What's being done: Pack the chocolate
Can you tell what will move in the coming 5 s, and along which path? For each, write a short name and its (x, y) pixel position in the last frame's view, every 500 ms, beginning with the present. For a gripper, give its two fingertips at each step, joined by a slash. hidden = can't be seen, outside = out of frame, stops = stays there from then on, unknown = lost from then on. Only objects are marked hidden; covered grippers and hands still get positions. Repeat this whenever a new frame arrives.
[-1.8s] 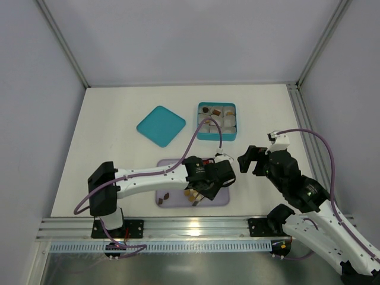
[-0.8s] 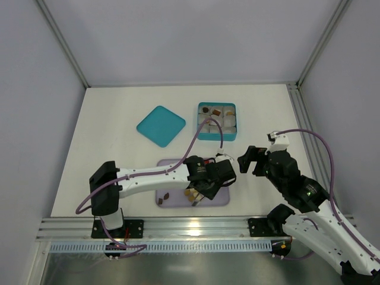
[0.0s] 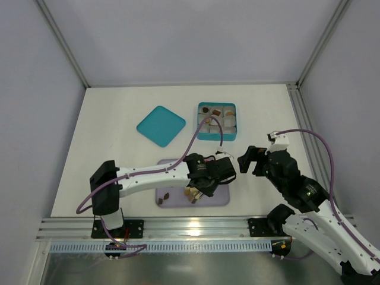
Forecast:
metal tongs: (207, 189) (205, 187) (203, 183) (203, 166) (207, 135) (210, 124) (211, 124) (211, 124) (209, 120) (199, 148) (191, 177)
robot's left gripper: (204, 187)/(209, 191) (202, 185)/(206, 188) (200, 183)/(205, 186) (200, 168)/(205, 171) (203, 134)/(208, 135) (206, 125)/(210, 126) (206, 126)/(211, 128) (204, 126)/(212, 129) (203, 121)/(211, 124) (189, 155)/(196, 159) (185, 177)/(192, 181)

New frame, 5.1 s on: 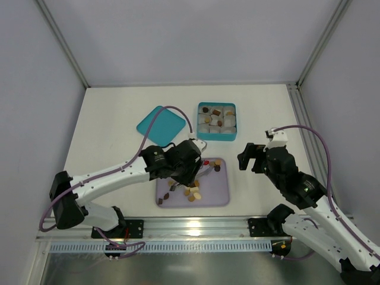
metal tongs: (192, 178) (198, 177) (201, 177) (204, 177) (205, 178) (204, 176) (200, 175) (199, 173) (200, 166) (205, 149) (214, 132)
robot's left gripper: (185, 177)/(193, 181) (191, 175)/(199, 179) (195, 174)/(202, 179) (199, 177)/(206, 181) (200, 178)/(206, 181) (199, 177)/(204, 180) (196, 175)/(201, 178) (194, 173)/(199, 176) (195, 171)/(200, 175) (199, 154)/(205, 157) (210, 131)/(215, 133)

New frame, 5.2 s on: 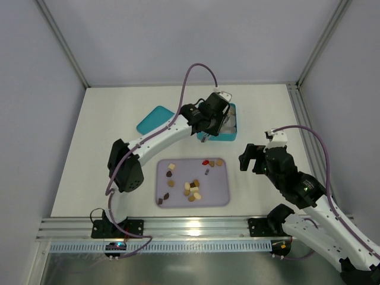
metal tongs: (217, 127) (220, 126) (220, 128) (219, 128) (209, 132) (200, 140) (194, 155) (188, 170) (191, 173) (191, 172) (192, 169)
robot's left gripper: (212, 129)/(217, 131) (216, 125)/(221, 127) (216, 128)/(222, 130) (216, 127)/(222, 130) (212, 127)/(219, 130) (190, 150)/(197, 153) (180, 168)/(187, 171) (182, 171)/(188, 175) (185, 172)/(192, 176) (187, 172)/(192, 175) (188, 169)/(193, 171)

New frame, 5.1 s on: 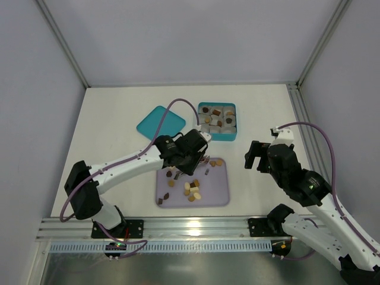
metal tongs: (192, 169) (192, 165) (194, 141) (194, 132) (195, 132) (195, 134) (195, 134) (196, 130) (201, 146) (205, 163) (207, 167)
red chocolate: (204, 160) (204, 156) (204, 131) (202, 123) hidden hidden hidden hidden hidden hidden hidden
robot's left gripper: (188, 168)/(193, 171) (188, 165)/(192, 168) (190, 141)/(195, 143) (188, 133)/(193, 135) (191, 133)/(196, 135) (191, 135)/(196, 136) (190, 134)/(196, 137) (191, 132)/(197, 134) (191, 131)/(198, 134) (199, 163)/(205, 167) (201, 167)/(207, 171)

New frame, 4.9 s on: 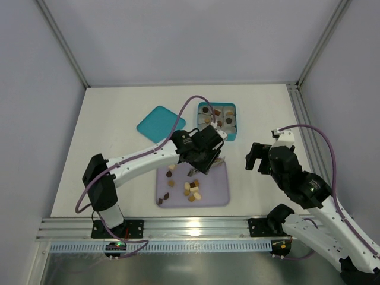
metal tongs: (207, 166) (207, 167) (208, 168) (208, 169) (208, 170) (206, 172) (204, 170) (202, 170) (201, 173) stops
robot's left gripper: (201, 166)/(207, 170) (202, 167)/(208, 171) (203, 168)/(209, 172) (203, 169)/(209, 174) (203, 170)/(209, 174) (202, 171)/(207, 175) (200, 170)/(204, 174) (199, 170)/(204, 173) (197, 174)/(201, 178) stops

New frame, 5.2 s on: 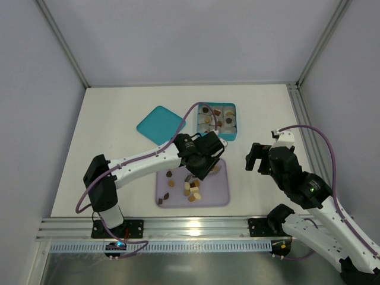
metal tongs: (203, 173) (204, 172) (203, 170) (204, 157) (205, 131) (206, 129) (206, 131) (206, 131) (206, 131) (206, 130) (204, 126)
caramel-coloured chocolate: (215, 168) (215, 168) (214, 166) (217, 157) hidden hidden (215, 129) stops
robot's left gripper: (198, 173)/(203, 178) (199, 173)/(204, 177) (199, 171)/(203, 174) (201, 159)/(205, 162) (200, 133)/(205, 136) (201, 133)/(206, 135) (202, 134)/(206, 136) (201, 134)/(207, 137) (201, 134)/(207, 137) (200, 133)/(206, 136) (198, 127)/(205, 130)

